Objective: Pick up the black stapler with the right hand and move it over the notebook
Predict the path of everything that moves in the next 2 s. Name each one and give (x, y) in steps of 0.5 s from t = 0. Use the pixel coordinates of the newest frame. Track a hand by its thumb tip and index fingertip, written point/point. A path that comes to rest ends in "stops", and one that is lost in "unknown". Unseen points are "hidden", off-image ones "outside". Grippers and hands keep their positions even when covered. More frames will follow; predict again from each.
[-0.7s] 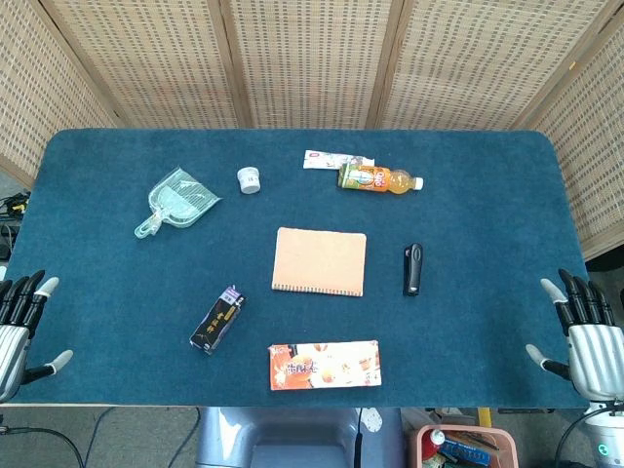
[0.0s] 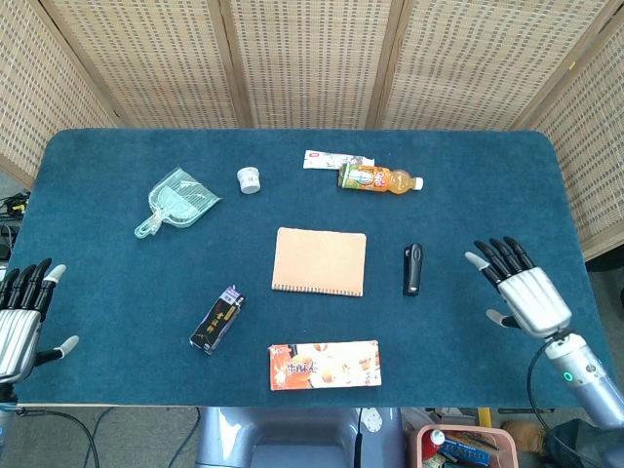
black stapler: (413, 269) (413, 269) (413, 269) (401, 262) (354, 246)
left robot hand: (77, 338)/(63, 266) (76, 331)/(62, 260) (75, 325)/(59, 254) stops
right robot hand: (488, 312)/(467, 254) (444, 298)/(421, 266) (406, 289)/(387, 275) (393, 280)/(378, 271) (349, 267)/(337, 266)

